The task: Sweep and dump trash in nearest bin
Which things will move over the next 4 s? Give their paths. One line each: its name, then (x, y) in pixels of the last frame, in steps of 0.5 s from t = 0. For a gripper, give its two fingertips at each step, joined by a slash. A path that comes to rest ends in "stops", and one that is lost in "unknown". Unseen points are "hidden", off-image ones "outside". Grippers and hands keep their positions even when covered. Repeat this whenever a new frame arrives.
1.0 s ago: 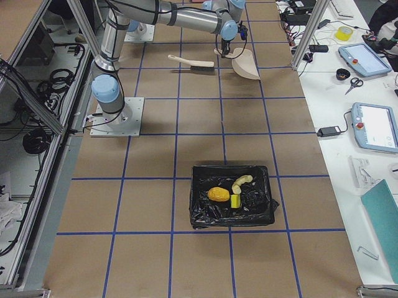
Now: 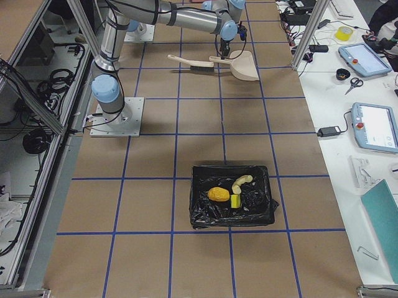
robot's right gripper: (221, 52)/(222, 59) (222, 49)/(224, 57) (228, 39)/(229, 50) (229, 40)/(231, 53) (226, 42)/(227, 55) (224, 43)/(225, 55) (226, 46)/(226, 58) stops

